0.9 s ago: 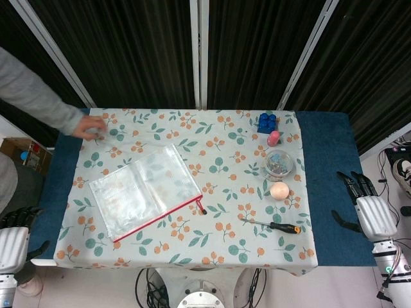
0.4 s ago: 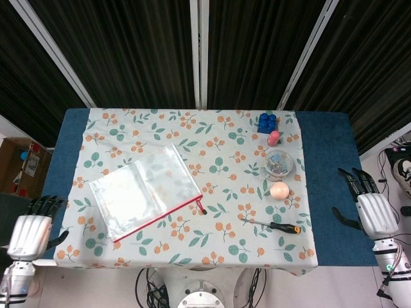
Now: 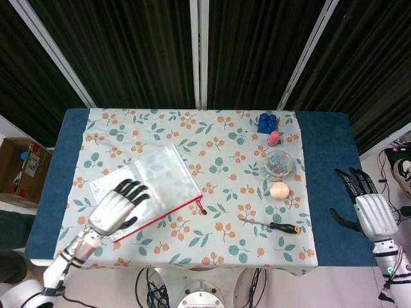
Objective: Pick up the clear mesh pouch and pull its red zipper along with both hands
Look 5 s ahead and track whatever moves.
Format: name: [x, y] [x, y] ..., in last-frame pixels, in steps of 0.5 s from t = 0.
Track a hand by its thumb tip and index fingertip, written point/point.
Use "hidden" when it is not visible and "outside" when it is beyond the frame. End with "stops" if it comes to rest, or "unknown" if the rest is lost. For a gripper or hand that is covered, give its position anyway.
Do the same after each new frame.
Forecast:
clear mesh pouch with red zipper: [145, 191] [145, 191] [145, 191] [145, 191] [145, 191] [145, 191] [137, 192] [132, 195] [130, 199] stops
left robot hand: [137, 218]/[150, 196] [208, 210]/[220, 203] [204, 202]/[215, 193] [203, 202]/[213, 194] [202, 201]/[211, 194] [200, 201]/[209, 193] [180, 198]/[184, 190] [164, 198]/[165, 192] [157, 201]/[157, 195] [153, 199]/[152, 192] [149, 200]/[148, 193]
right robot hand: [330, 209]/[335, 169] [331, 209]/[335, 169] [335, 208]/[340, 169] [333, 207]/[338, 168] [333, 207]/[337, 168] [332, 205]/[336, 167] [285, 199]/[276, 167] [230, 194]/[211, 172] [183, 195]/[166, 182] [165, 193]/[155, 185] [155, 187]/[149, 184]

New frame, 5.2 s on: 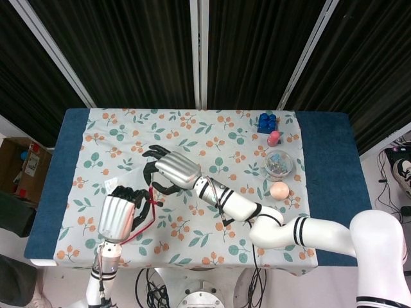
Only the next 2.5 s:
clear mesh pouch with red zipper: [130, 201] [135, 191] [148, 182] [155, 178] [166, 182] [184, 186]
left robot hand: [148, 201]/[147, 194] [148, 203]/[146, 196] [136, 207]/[134, 200] [127, 207]/[125, 201] [123, 218]/[123, 189] [94, 210]/[86, 177]
right robot hand: [153, 184]/[148, 182] [158, 176]/[153, 176] [175, 167]/[170, 167] [184, 167]/[179, 167] [192, 174]/[187, 175] [230, 201]/[216, 181]

